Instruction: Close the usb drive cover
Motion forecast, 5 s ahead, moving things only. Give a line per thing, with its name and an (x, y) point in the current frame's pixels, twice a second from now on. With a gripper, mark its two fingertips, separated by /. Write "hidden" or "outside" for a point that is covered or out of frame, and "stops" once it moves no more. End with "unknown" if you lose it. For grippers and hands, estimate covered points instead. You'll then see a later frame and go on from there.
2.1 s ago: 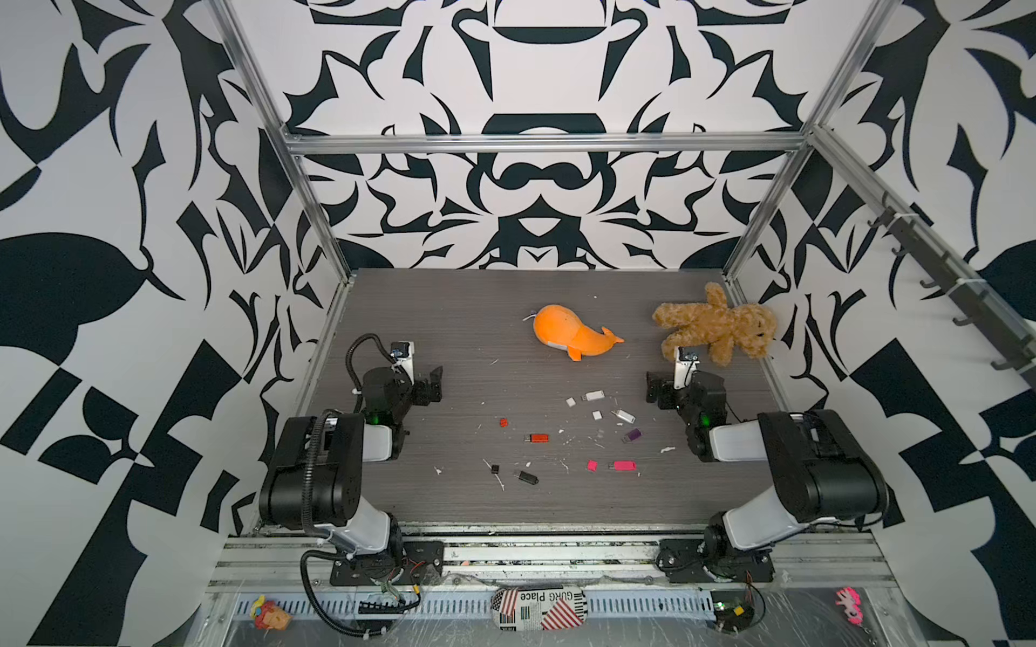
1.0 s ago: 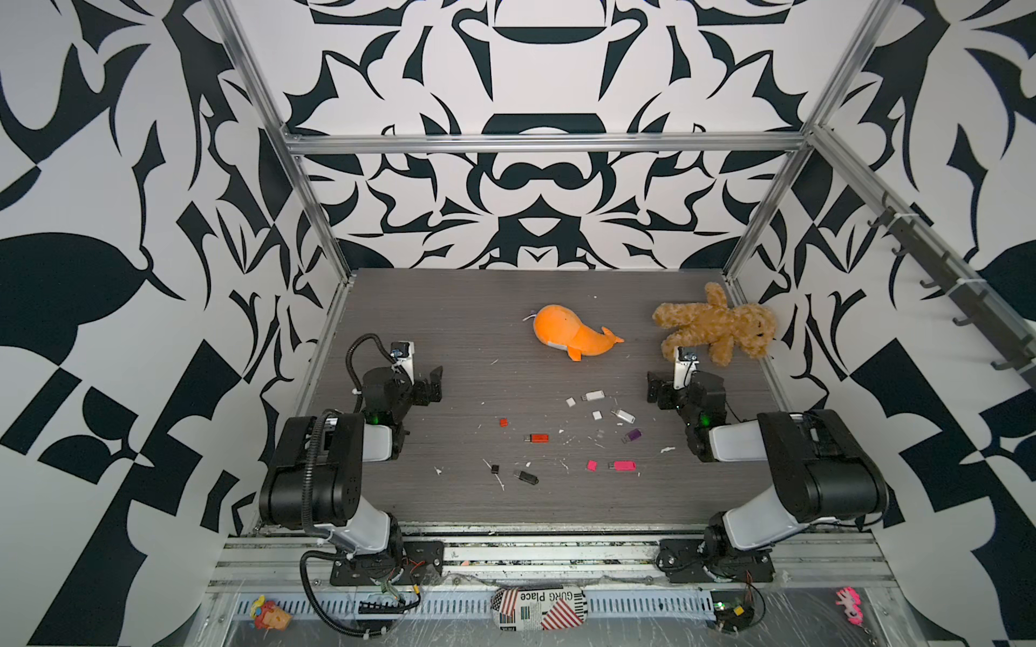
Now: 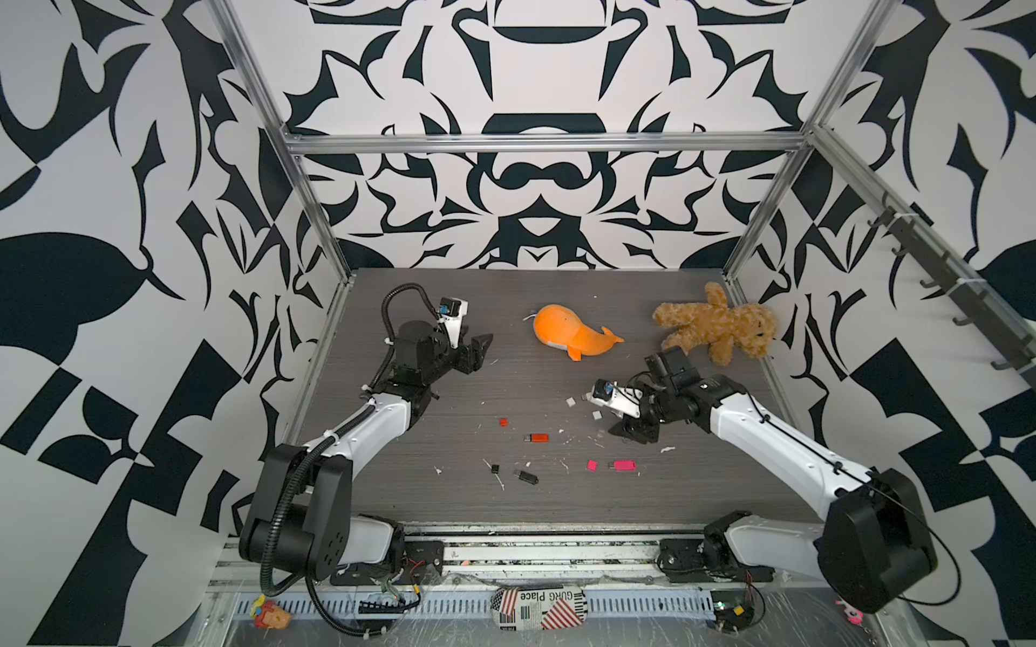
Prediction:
pink USB cap: (592, 466) (592, 466) (592, 466) (592, 466) (592, 465) (590, 462) (583, 445) hidden hidden hidden hidden
robot's left gripper: (469, 328)/(492, 336) (483, 341)/(500, 349) (478, 347)/(496, 356) (481, 350)/(498, 359) (482, 351)/(499, 360) (487, 354)/(503, 363) (519, 382)/(527, 389) (541, 401)/(545, 403) (548, 400)/(553, 402) stops
robot's right gripper: (609, 430)/(613, 407) (601, 465)/(601, 444) (592, 475)/(592, 457) (592, 473)/(592, 456) (592, 468)/(592, 455) (591, 465)/(591, 458) (575, 438)/(575, 431) (560, 411)/(560, 403) stops

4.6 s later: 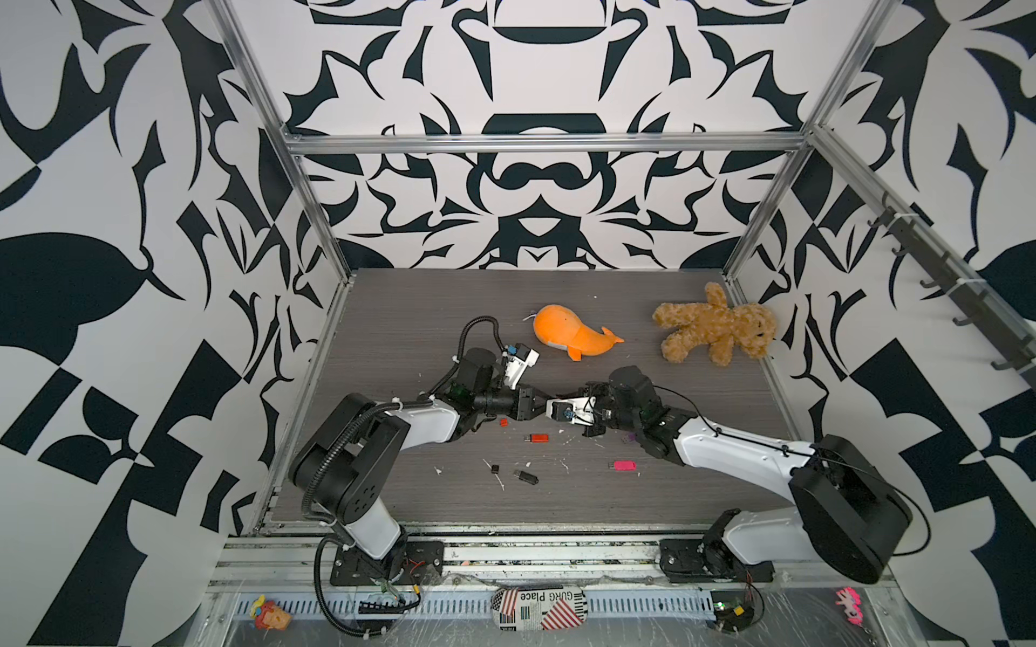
robot's right gripper: (557, 405)/(557, 398) (557, 404)/(557, 397) (574, 411)/(575, 390) (620, 451)/(618, 430) (627, 469)/(624, 449) (625, 471)/(622, 455) (625, 471)/(623, 461) (615, 454)/(615, 446) (581, 419)/(582, 411) (573, 402)/(574, 395) (571, 401)/(573, 394)

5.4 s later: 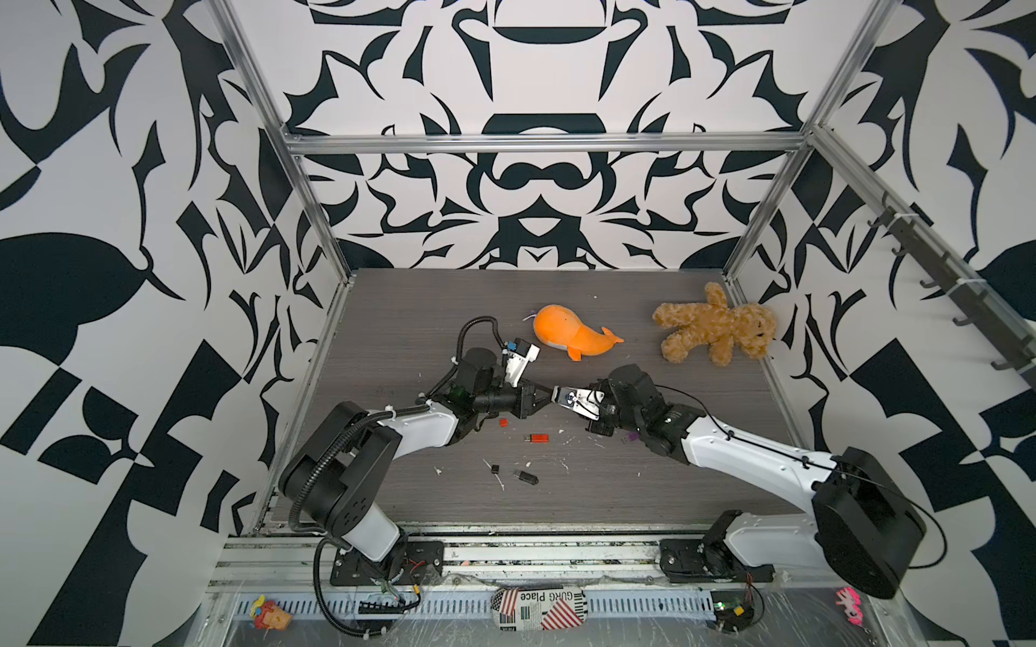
robot's left gripper: (556, 395)/(558, 396) (558, 397)/(559, 398) (559, 397)/(561, 398) (561, 400)/(562, 400) (554, 398)/(557, 400) (505, 375)/(519, 380) (466, 376)/(487, 382) (460, 382)/(481, 387) (460, 379)/(481, 383) (452, 385)/(471, 384) (454, 387)/(472, 386)
robot's right gripper: (570, 402)/(572, 395) (570, 403)/(572, 396) (569, 402)/(570, 394) (567, 405)/(569, 397) (559, 407)/(560, 399) (540, 404)/(540, 397) (530, 390)/(531, 384) (536, 387)/(538, 377) (538, 384)/(541, 368) (521, 410)/(520, 396) (507, 418)/(504, 404)

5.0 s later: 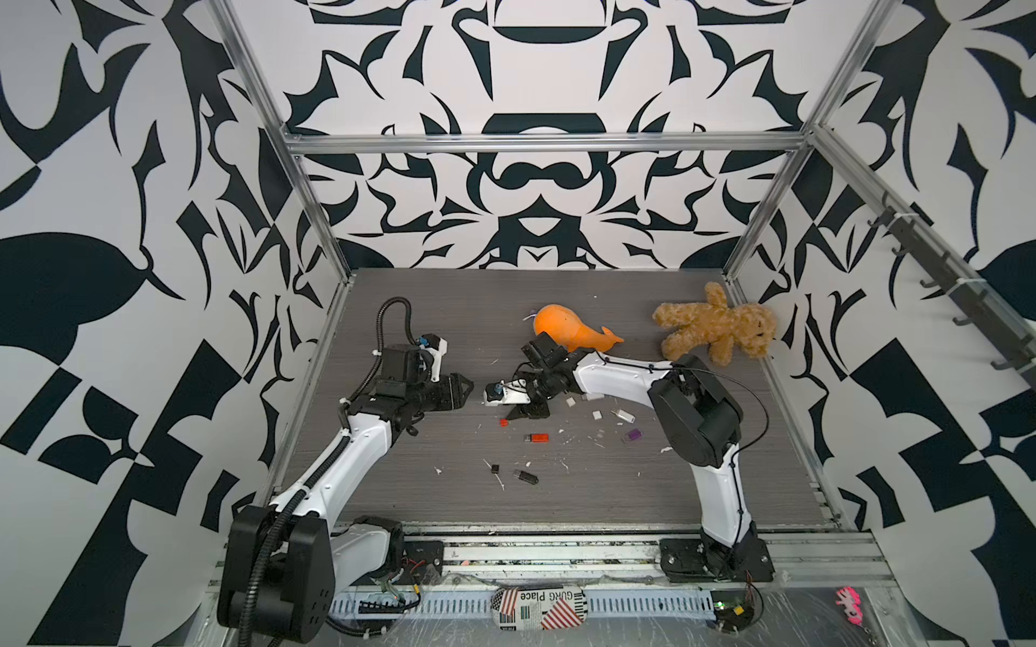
red USB cap: (503, 422) (503, 422) (503, 422) (503, 422) (502, 421) (507, 400) stops
robot's left gripper: (454, 387)/(472, 386) (455, 387)/(473, 386) (455, 387)/(473, 386) (455, 387)/(473, 386) (459, 390)/(477, 388) (485, 402)/(495, 398) (495, 398)/(502, 394) stops
robot's right gripper: (507, 418)/(504, 404) (506, 426)/(502, 412) (504, 426)/(502, 415) (503, 426)/(501, 417) (503, 424)/(502, 418) (507, 399)/(507, 392) (505, 399)/(505, 393) (503, 398)/(503, 392) (502, 398)/(502, 391) (502, 397)/(501, 387) (526, 402)/(525, 386)

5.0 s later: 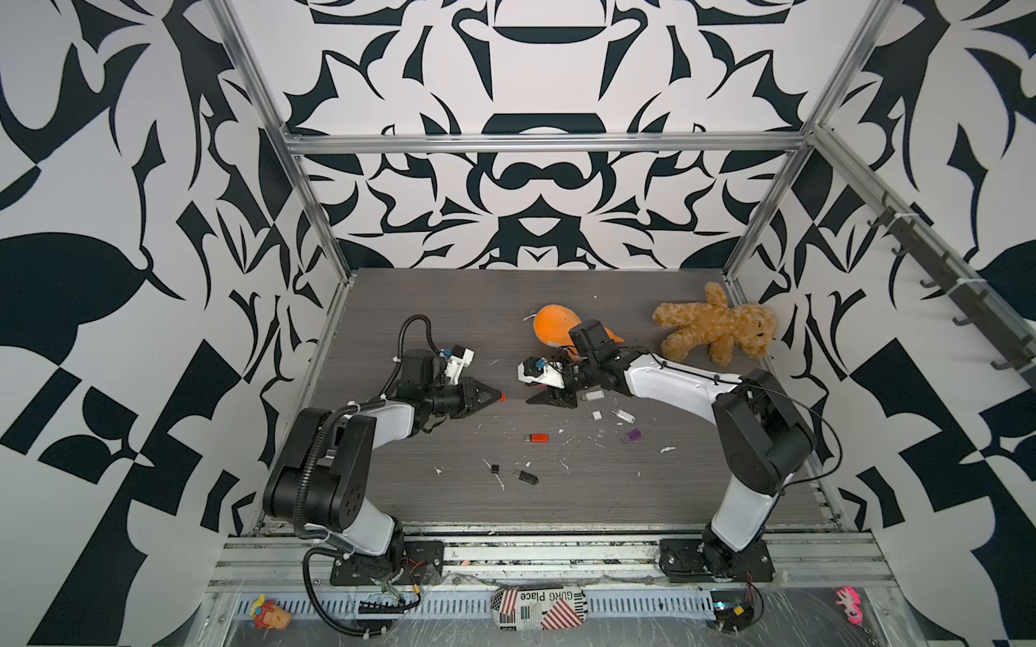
red USB drive: (537, 438) (537, 438) (537, 437) (536, 435) (533, 424) (527, 409) (522, 396) stops
robot's right gripper: (526, 402)/(525, 386) (541, 445)/(539, 429) (538, 442)/(536, 429) (537, 437)/(536, 431) (530, 415)/(530, 409) (526, 407)/(527, 401) (522, 399)/(524, 393) stops

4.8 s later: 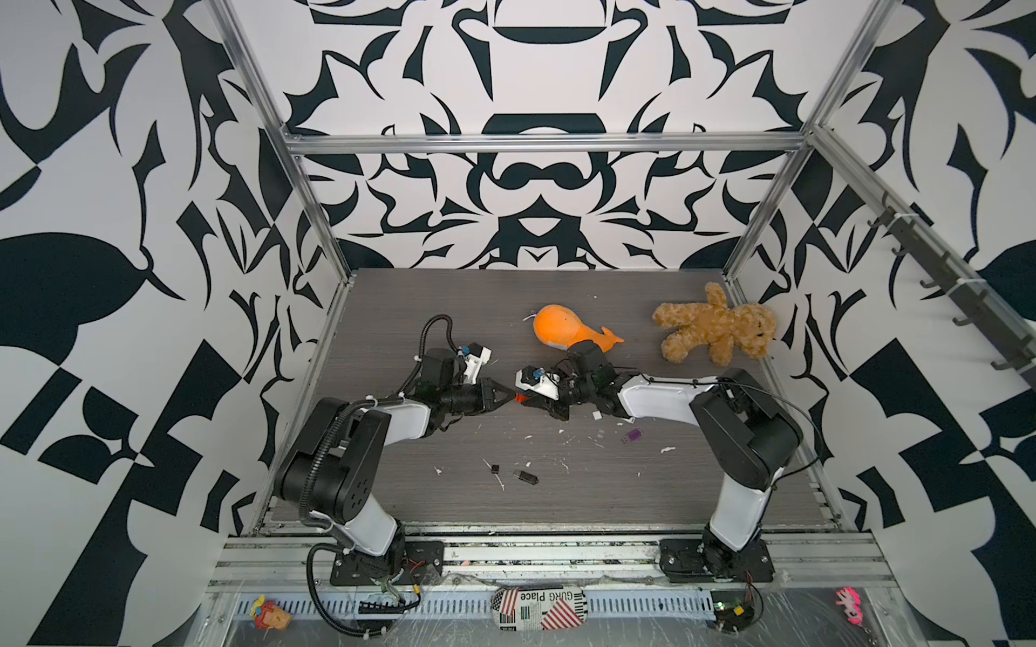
robot's left gripper: (515, 397)/(517, 396) (518, 401)/(520, 401) (505, 389)/(514, 388) (490, 385)/(500, 384) (490, 388)/(499, 387) (489, 390)/(498, 389) (476, 383)/(485, 382) (460, 385)/(470, 382) stops
robot's right gripper: (521, 402)/(521, 396) (526, 407)/(526, 400) (537, 407)/(536, 401) (537, 398)/(536, 393) (535, 397)/(535, 390) (535, 398)/(535, 389) (537, 394)/(537, 383) (508, 463)/(509, 449) (504, 473)/(507, 458) (498, 477)/(501, 461) (494, 472)/(495, 462)

